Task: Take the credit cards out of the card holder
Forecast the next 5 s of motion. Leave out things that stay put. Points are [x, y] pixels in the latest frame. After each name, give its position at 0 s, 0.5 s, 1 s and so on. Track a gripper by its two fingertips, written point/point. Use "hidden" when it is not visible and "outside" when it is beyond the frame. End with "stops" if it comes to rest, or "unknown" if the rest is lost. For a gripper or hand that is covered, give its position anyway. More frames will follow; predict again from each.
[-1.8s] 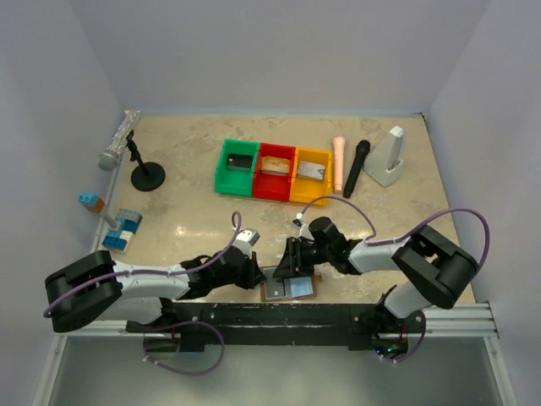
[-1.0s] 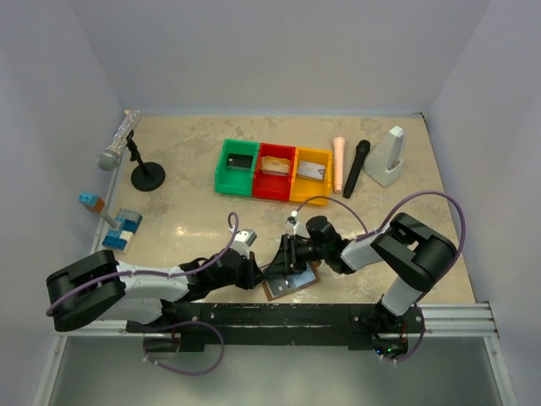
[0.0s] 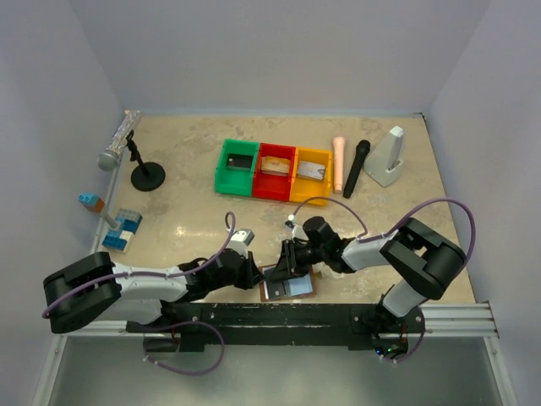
black credit card: [276, 282] [276, 282] [277, 282] [280, 281] [282, 280] [285, 279] [288, 278] [296, 267] [296, 246] [279, 246] [275, 254]
robot's left gripper: [264, 276]/[264, 276] [264, 276]/[264, 276] [264, 276]/[264, 276] [264, 275]/[264, 275] [264, 275]/[264, 275] [264, 275]/[264, 275] [262, 275]/[262, 275] [255, 275]/[255, 275] [255, 242]/[269, 246] [259, 246]/[268, 255] [265, 250]/[269, 258]
robot's right gripper: [270, 279]/[273, 280] [271, 279]/[274, 279] [272, 278]/[275, 278] [275, 277]/[278, 277] [278, 276]/[281, 276] [281, 275]/[283, 275] [285, 274]/[285, 274] [296, 268]/[296, 268] [297, 242]/[297, 242] [278, 244]/[278, 244] [274, 251]/[274, 251]

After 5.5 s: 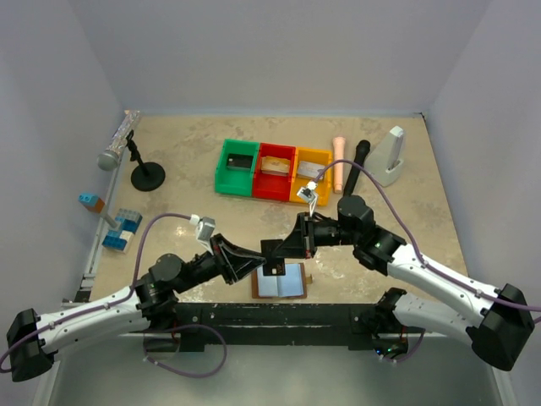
black credit card: [273, 257] [273, 259] [274, 265] [276, 269] [269, 257] [243, 205] [228, 166] [236, 152] [237, 154] [238, 156] [239, 158]
robot's left gripper: [264, 256]/[266, 258] [265, 257]/[266, 260] [265, 261]/[265, 264] [267, 265]/[267, 269] [268, 267]/[268, 267] [239, 210]/[239, 210] [225, 170]/[225, 170] [233, 153]/[233, 153] [235, 153]/[235, 153] [236, 158]/[236, 158] [238, 159]/[238, 159]
robot's right gripper: [272, 254]/[272, 254] [271, 255]/[271, 255] [273, 262]/[273, 262] [274, 266]/[274, 266] [274, 268]/[275, 264] [300, 248]/[308, 238] [308, 255]/[318, 247] stops

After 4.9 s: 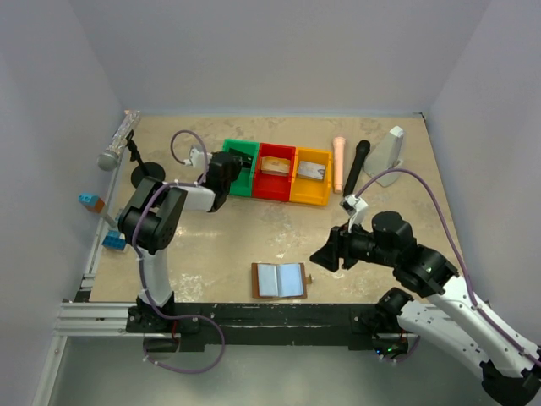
robot's left gripper: [238, 158]/[238, 158] [237, 157]/[237, 157] [239, 157]/[239, 155] [238, 157]/[239, 155] [235, 158]/[237, 155] [236, 159]/[238, 153] [236, 162]/[240, 154] [235, 167]/[239, 158] [237, 179]/[240, 171] [230, 155]/[234, 150] [234, 144]/[234, 144]

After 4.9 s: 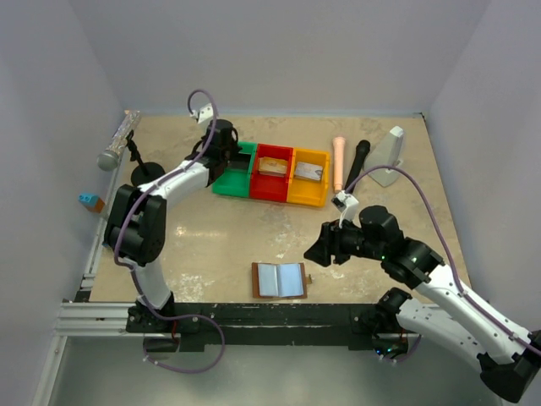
robot's left gripper: [233, 143]/[233, 143] [236, 146]/[237, 146] [232, 149]/[240, 147] [236, 170]/[241, 161] [237, 163]/[242, 152] [236, 164]/[241, 153] [237, 160]/[241, 151] [237, 155]/[239, 152] [237, 155]/[237, 155] [235, 150]/[235, 150] [233, 159]/[233, 159]

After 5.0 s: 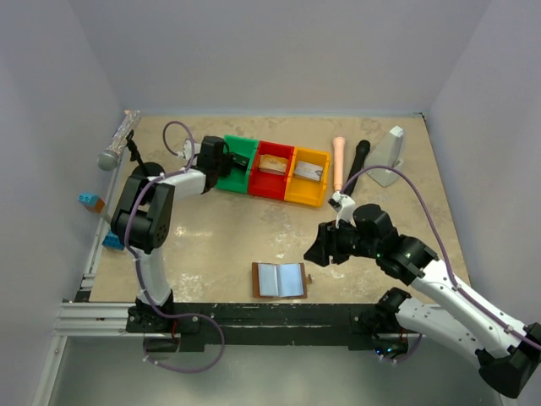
black credit card: [237, 161] [236, 160] [235, 160] [233, 160] [231, 161] [231, 161] [231, 161] [230, 161] [230, 162] [229, 166] [227, 171]
robot's left gripper: [233, 159]/[233, 159] [233, 161]/[234, 158] [232, 164]/[233, 159] [225, 173]/[229, 167] [225, 173]/[229, 166] [222, 171]/[226, 165] [222, 162]/[222, 162] [229, 159]/[229, 159] [226, 168]/[226, 168] [231, 170]/[231, 170] [231, 169]/[231, 169]

